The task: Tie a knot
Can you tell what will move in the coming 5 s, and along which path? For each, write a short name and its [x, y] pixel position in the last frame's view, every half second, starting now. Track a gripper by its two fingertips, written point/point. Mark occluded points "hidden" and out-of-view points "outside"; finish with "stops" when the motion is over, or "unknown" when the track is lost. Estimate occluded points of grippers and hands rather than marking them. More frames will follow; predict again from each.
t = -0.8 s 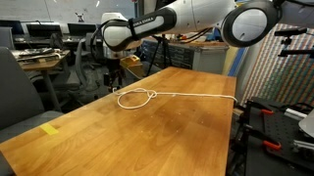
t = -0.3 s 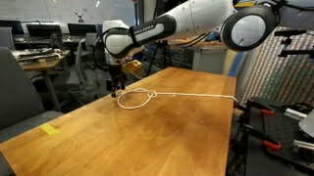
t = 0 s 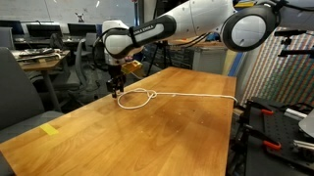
white rope: [158, 96] [157, 96] [157, 96] [157, 96] [157, 96] [157, 96] [157, 96] [157, 96] [158, 96] [153, 96] [132, 97]
gripper: [122, 91]/[116, 97] [117, 94]/[116, 95] [119, 91]/[117, 94] [121, 88]/[115, 95] [122, 87]/[115, 96] [124, 88]/[117, 97] [122, 87]/[115, 95] [125, 91]/[120, 95] [123, 92]/[122, 93] [113, 89]/[112, 90] [70, 73]/[69, 75]

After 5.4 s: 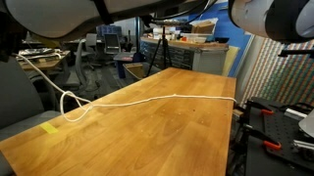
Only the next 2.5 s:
white rope: [103, 99] [115, 98] [126, 96] [137, 96] [146, 97] [150, 99]
gripper: [15, 54]/[13, 57] [40, 50]/[39, 53] [89, 52]/[89, 54] [111, 51]/[110, 52] [126, 70]/[125, 72] [141, 90]/[140, 91]

